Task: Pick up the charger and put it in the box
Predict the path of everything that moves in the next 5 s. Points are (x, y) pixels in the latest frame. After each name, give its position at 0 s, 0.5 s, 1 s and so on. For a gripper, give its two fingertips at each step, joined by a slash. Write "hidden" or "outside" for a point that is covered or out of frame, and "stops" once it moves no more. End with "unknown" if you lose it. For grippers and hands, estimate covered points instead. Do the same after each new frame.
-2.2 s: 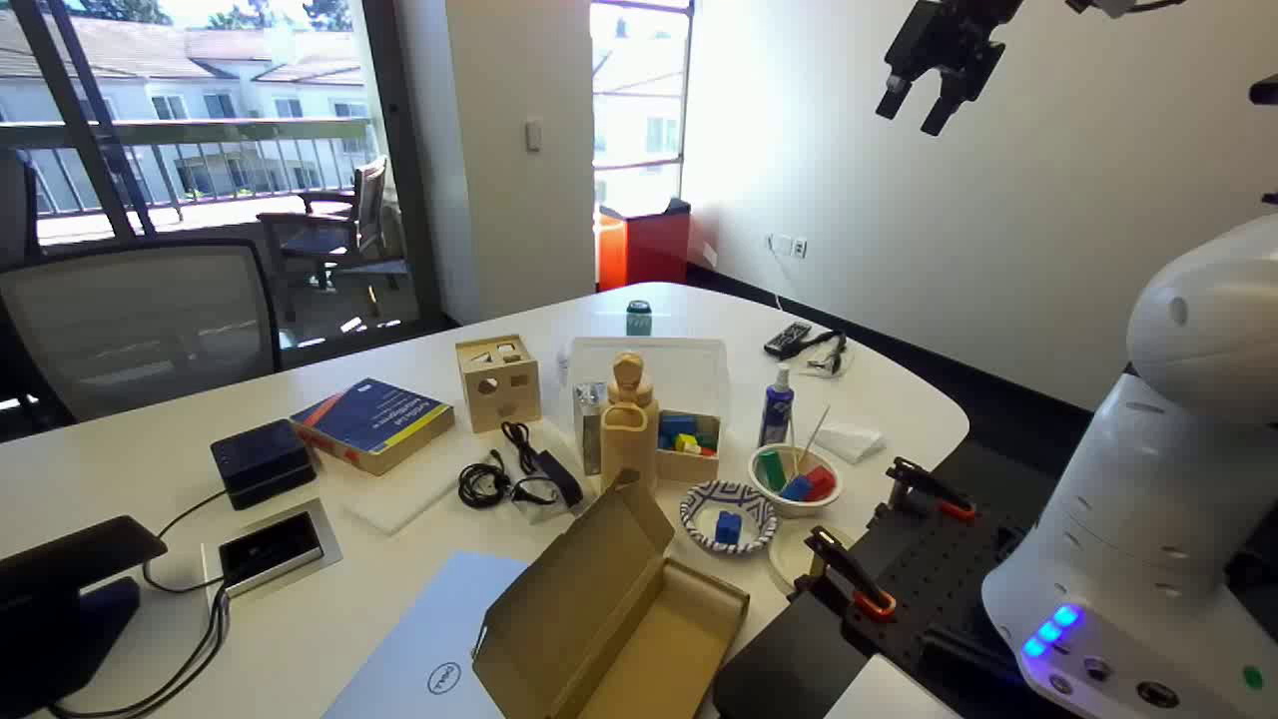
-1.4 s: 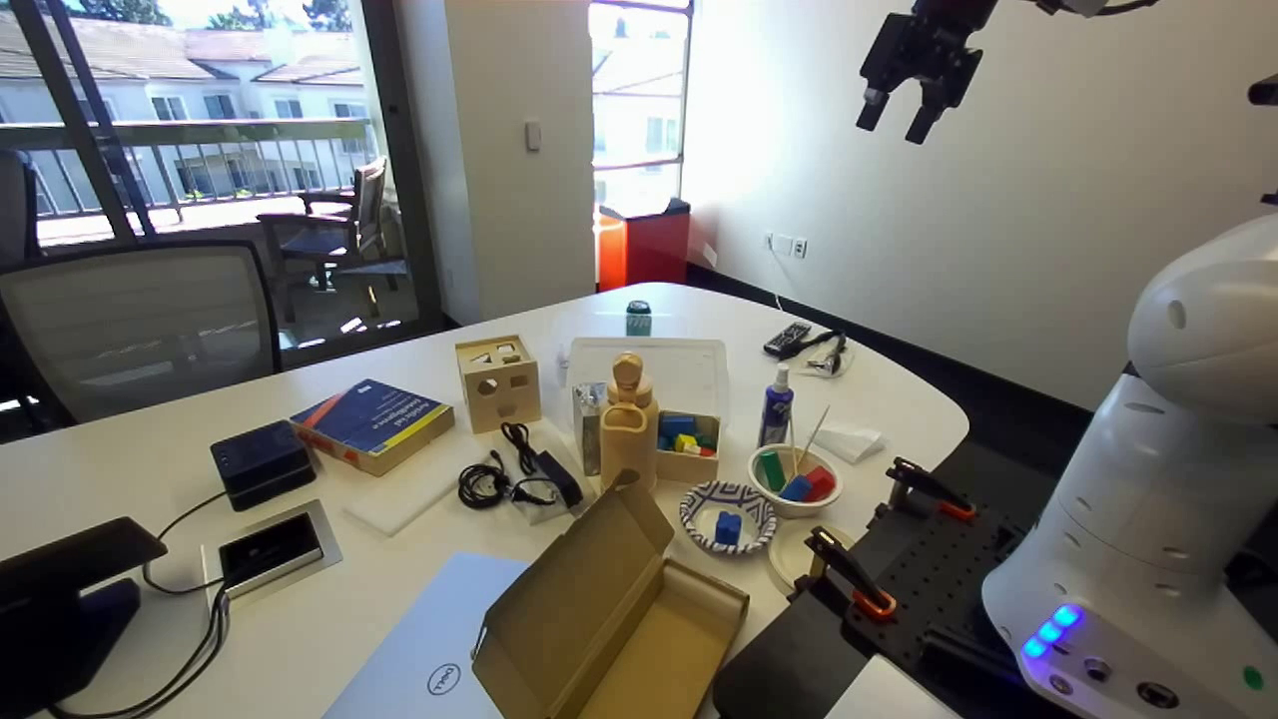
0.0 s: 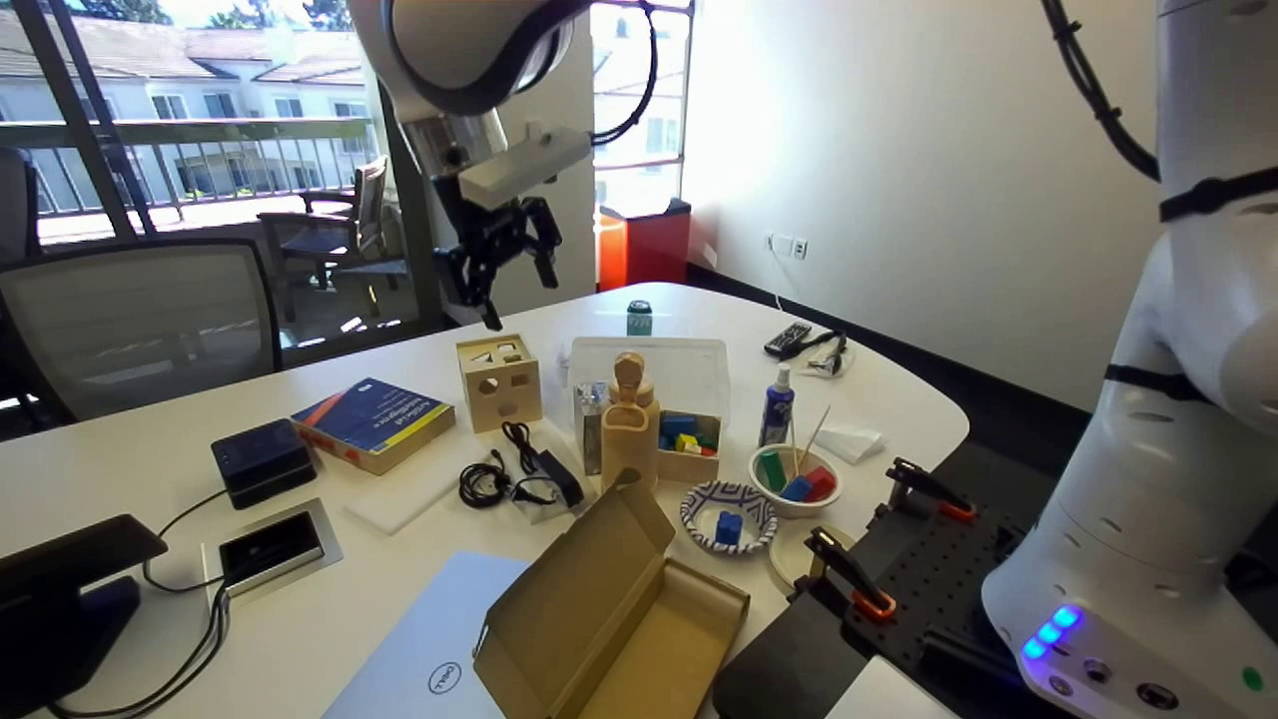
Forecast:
gripper: (547, 287)/(496, 324) (530, 388)/(486, 430) (535, 394)/(492, 432) (534, 400)/(491, 439) (544, 420)/(503, 460) (557, 440)/(519, 481) (559, 448)/(522, 488) (562, 438)/(524, 476) (551, 428)/(511, 464) (568, 437)/(530, 474) (576, 448)/(546, 480)

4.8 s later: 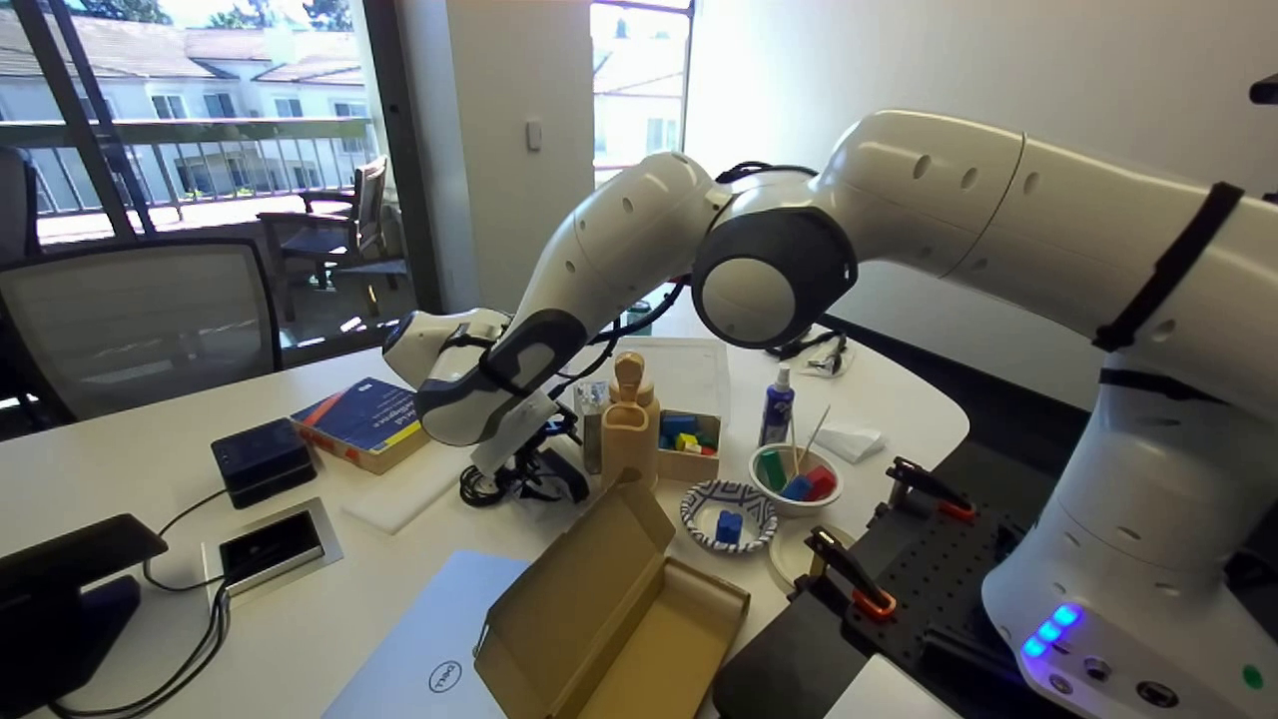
gripper: (576, 444)/(539, 480) (574, 457)/(555, 477) (564, 464)/(562, 466) (564, 463)/(559, 468) (555, 443)/(527, 470) (573, 425)/(538, 463) (596, 416)/(570, 459) (597, 417)/(574, 461) (597, 424)/(572, 468) (588, 441)/(558, 483) (577, 456)/(542, 495)

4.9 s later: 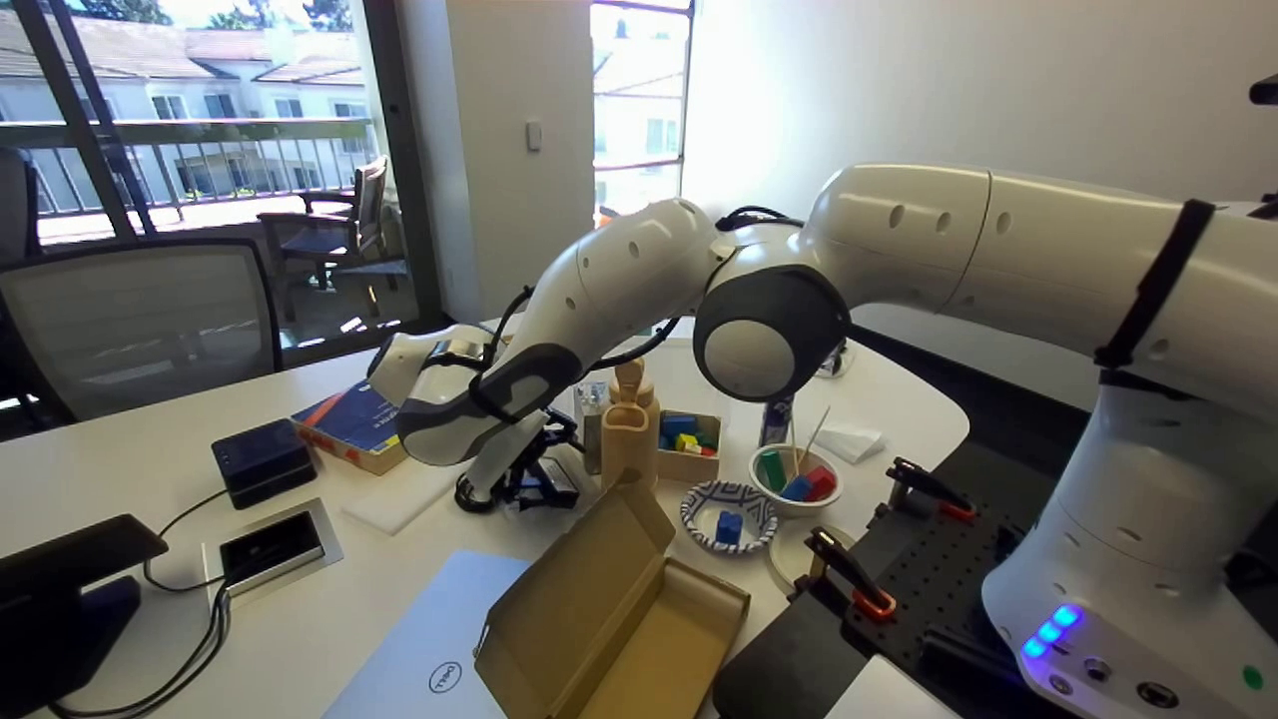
black charger with cable: (521, 483) (519, 483) (519, 483) (518, 484) (517, 485) (509, 478) (500, 470) (472, 453) (485, 445) (474, 417) (528, 431)
gripper: (579, 451)/(546, 491) (577, 462)/(539, 499) (580, 465)/(542, 501) (580, 472)/(551, 501) (578, 482)/(563, 497) (574, 478)/(559, 494) (540, 458)/(524, 473) (490, 419)/(470, 435) (508, 384)/(485, 406) (508, 340)/(477, 364) (573, 340)/(536, 368)

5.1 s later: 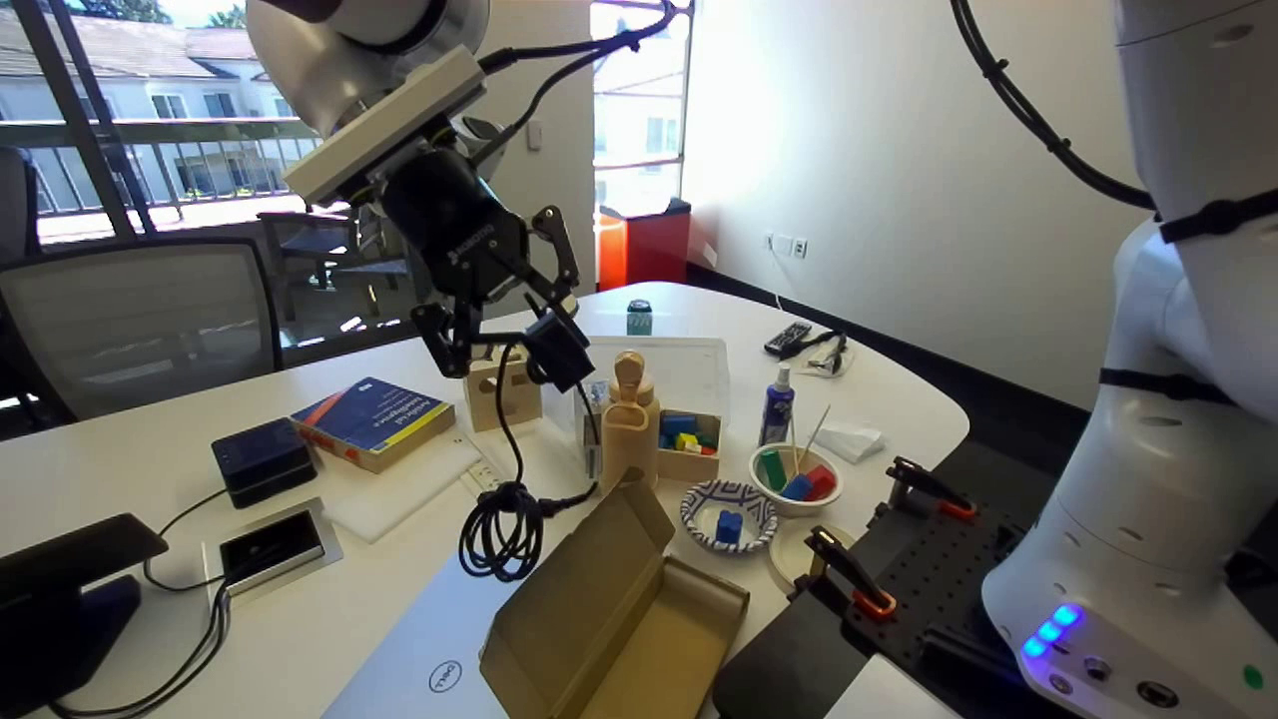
black charger with cable: (535, 433) (621, 507) (707, 581) (688, 597) (667, 606) (669, 628) (670, 648) (667, 660) stops
gripper: (580, 350)/(544, 377) (666, 449)/(632, 474) (763, 535)/(731, 558) (737, 558)/(704, 576) (706, 553)/(675, 567) (682, 590)/(651, 602) (684, 624)/(653, 637) (677, 667)/(647, 681) (681, 702)/(651, 714) (670, 712)/outside (670, 681)/(615, 693)

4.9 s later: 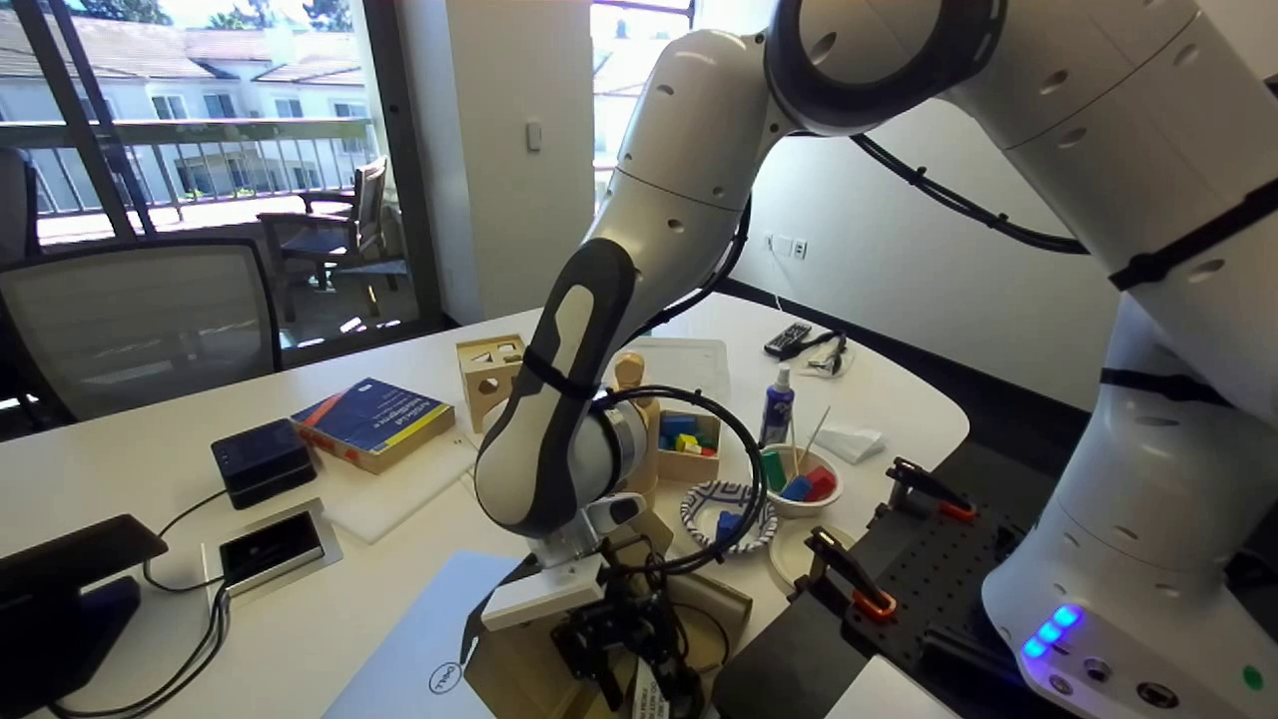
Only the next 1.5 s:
gripper: (667, 693)/(619, 703) (661, 624)/(595, 638) (638, 522)/(568, 543) (648, 418)/(577, 446)

